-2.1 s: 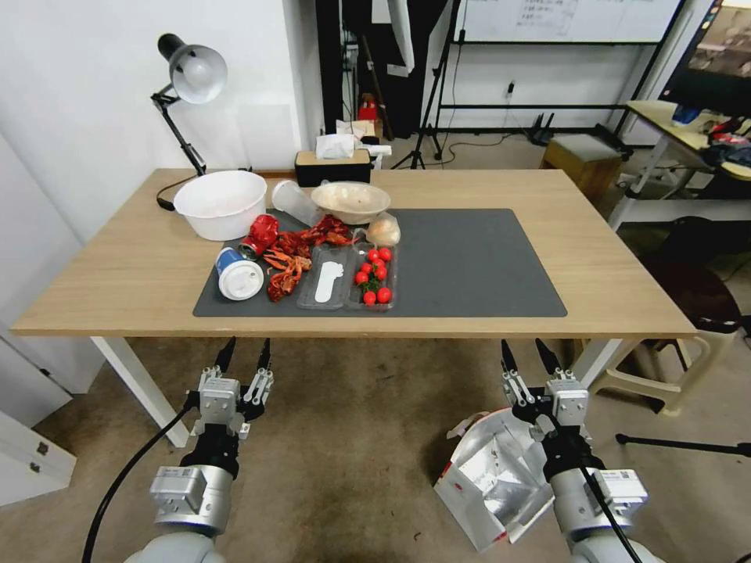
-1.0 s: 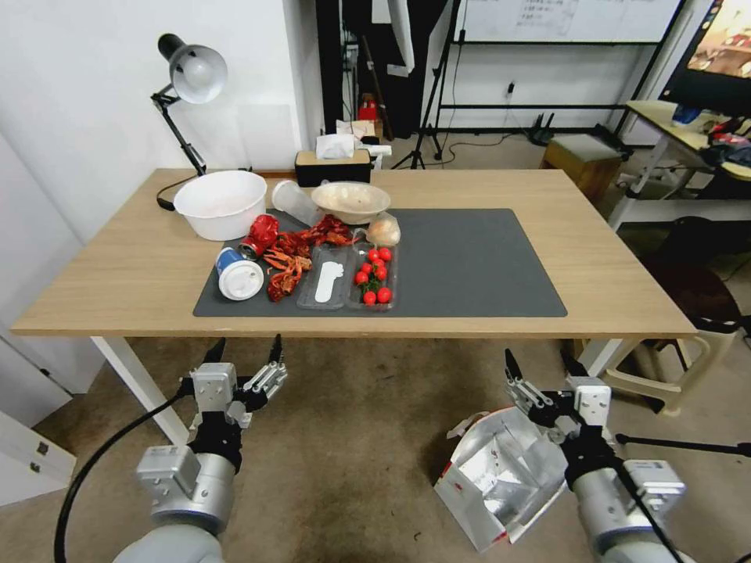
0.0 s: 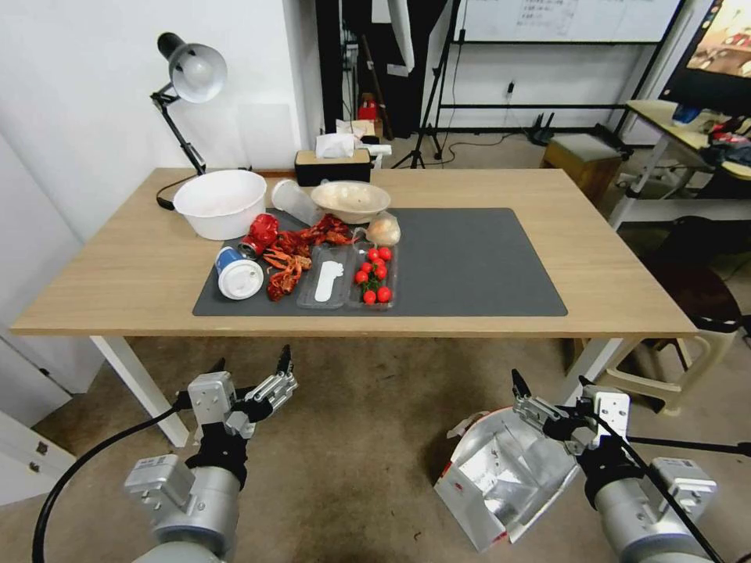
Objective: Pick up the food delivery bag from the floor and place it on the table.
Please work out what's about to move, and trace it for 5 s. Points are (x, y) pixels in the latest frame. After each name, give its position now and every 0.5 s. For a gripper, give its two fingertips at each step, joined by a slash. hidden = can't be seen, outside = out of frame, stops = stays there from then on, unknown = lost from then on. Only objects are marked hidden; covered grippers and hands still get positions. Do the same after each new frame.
red and white delivery bag: (502, 475) (506, 472) (509, 470) (511, 468) (512, 465) (514, 463) (516, 459) (518, 456) (520, 453) (522, 450) (524, 447)

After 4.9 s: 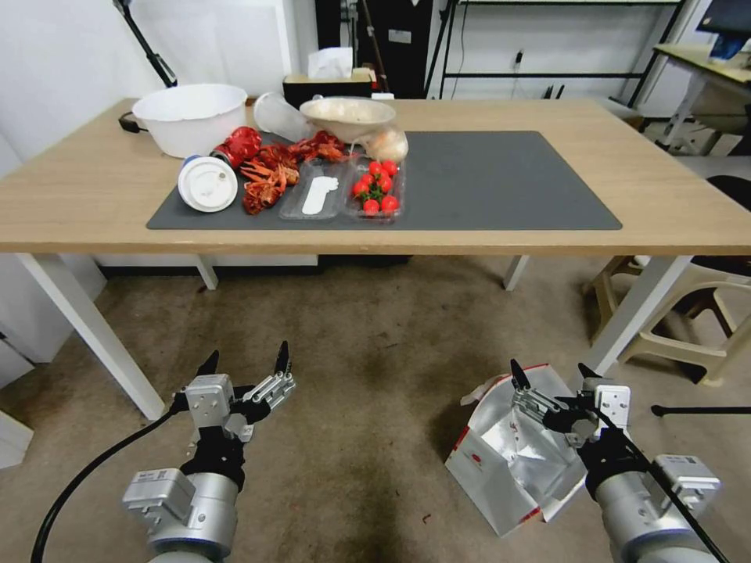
red and white delivery bag: (523, 448) (527, 445) (530, 441) (533, 437) (537, 433) (541, 430) (545, 425) stops
robot's right gripper: (581, 366)/(515, 362) (580, 366)/(515, 362) (581, 366)/(515, 362) (581, 366)/(516, 362) (582, 366)/(517, 362) (582, 367)/(517, 363) (584, 367)/(517, 362) (584, 367)/(518, 362) (611, 358)/(541, 352) (719, 422)/(629, 402) (719, 432)/(640, 410)

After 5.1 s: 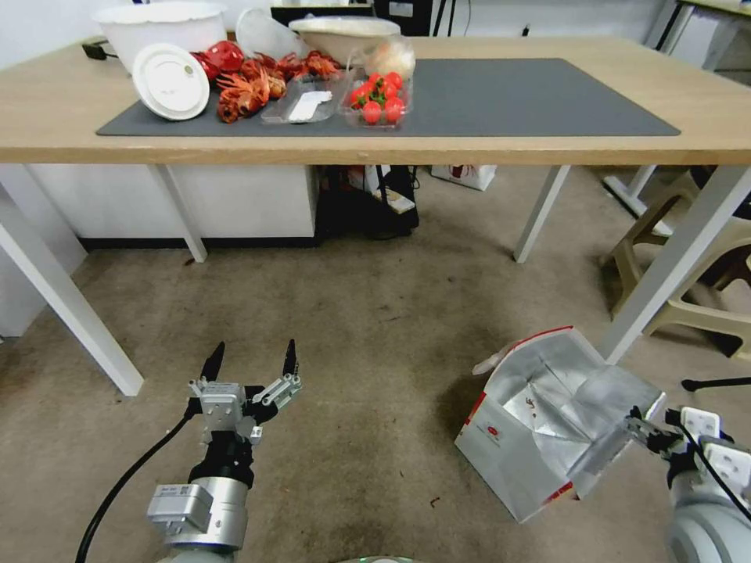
red and white delivery bag: (548, 422) (548, 422) (548, 422) (548, 422) (547, 422) (543, 421) (532, 417) (522, 414) (516, 425) (510, 440) (504, 452)
robot's left gripper: (228, 344)/(295, 342) (224, 350)/(291, 346) (219, 353)/(286, 348) (215, 353)/(283, 347) (214, 352)/(281, 346) (216, 356)/(282, 349) (216, 353)/(282, 347) (213, 354)/(278, 346) (203, 355)/(268, 343) stops
robot's right gripper: (713, 428)/(637, 407) (683, 404)/(616, 385) (680, 411)/(616, 392) (652, 417)/(608, 403) (633, 412)/(624, 409) (620, 412)/(620, 412) (596, 357)/(596, 357) (536, 318)/(536, 318) (514, 339)/(514, 339) (522, 354)/(522, 354) (523, 360)/(523, 360)

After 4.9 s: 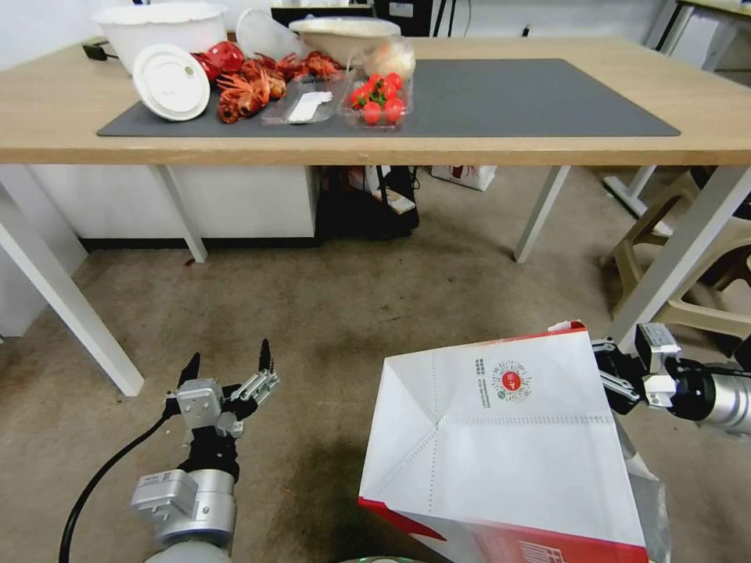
red and white delivery bag: (506, 450) (498, 458) (496, 461) (496, 462) (495, 463) (495, 464) stops
robot's right gripper: (525, 358)/(525, 358) (520, 364)/(520, 364) (519, 368)/(519, 368) (519, 372)/(519, 372) (518, 371)/(518, 372) (516, 371)/(517, 371) (516, 374)/(516, 374) stops

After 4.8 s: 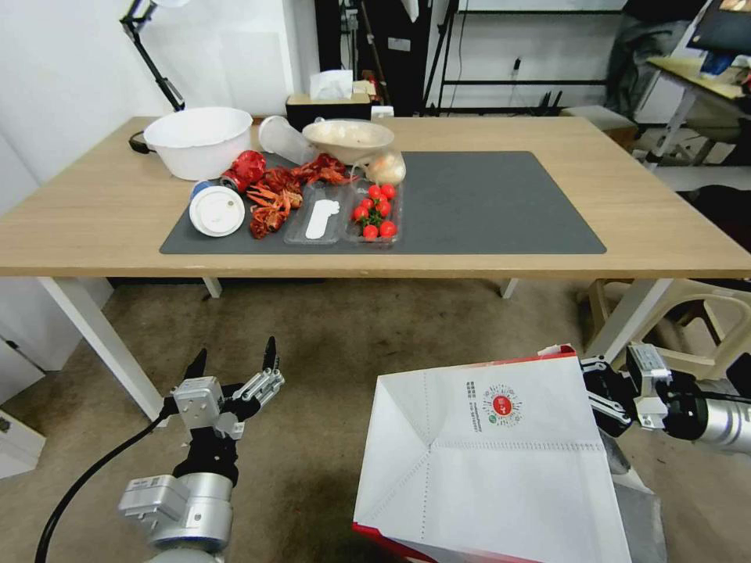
red and white delivery bag: (496, 469) (498, 468) (498, 468) (497, 468) (497, 469) (496, 469) (496, 468) (496, 468) (496, 467) (501, 457) (539, 382)
robot's right gripper: (516, 380)/(516, 380) (516, 378)/(516, 378) (516, 378)/(516, 378) (516, 379)/(516, 379) (516, 380)/(516, 381) (516, 380)/(516, 380) (516, 379)/(516, 380) (516, 378)/(516, 379) (516, 378)/(516, 378) (521, 372)/(521, 372) (573, 300)/(573, 300)

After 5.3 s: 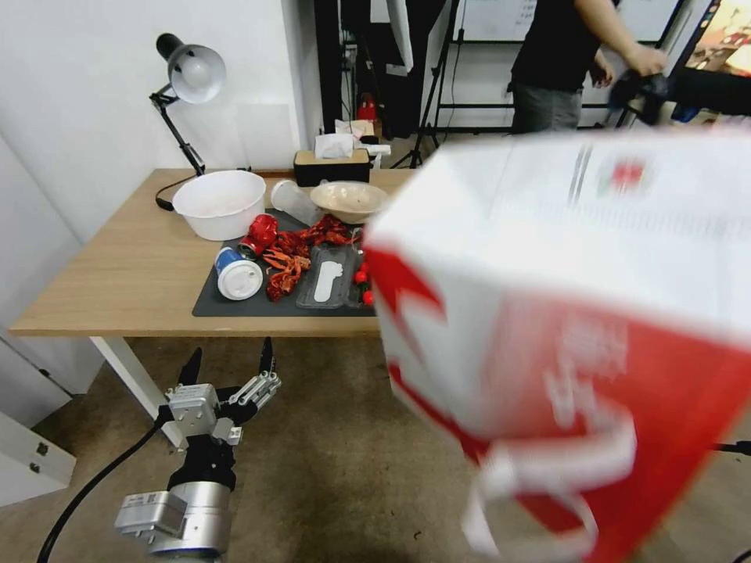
red and white delivery bag: (573, 314) (576, 278) (578, 242) (581, 214) (581, 214) (569, 202) (545, 201) stops
robot's left gripper: (204, 349)/(271, 339) (200, 350)/(267, 339) (202, 353)/(269, 343) (200, 358)/(268, 347) (199, 359)/(267, 348) (197, 360)/(266, 349) (197, 360)/(266, 349) (192, 355)/(262, 343) (188, 348)/(258, 337) (210, 353)/(277, 347) (223, 373)/(286, 368)
robot's right gripper: (652, 157)/(652, 157) (689, 103)/(689, 103) (684, 127)/(684, 127) (662, 140)/(662, 140) (662, 142)/(662, 142) (660, 132)/(644, 118) (673, 126)/(631, 107) (680, 130)/(624, 127) (635, 179)/(572, 193) (630, 298)/(566, 305) (624, 353)/(567, 351)

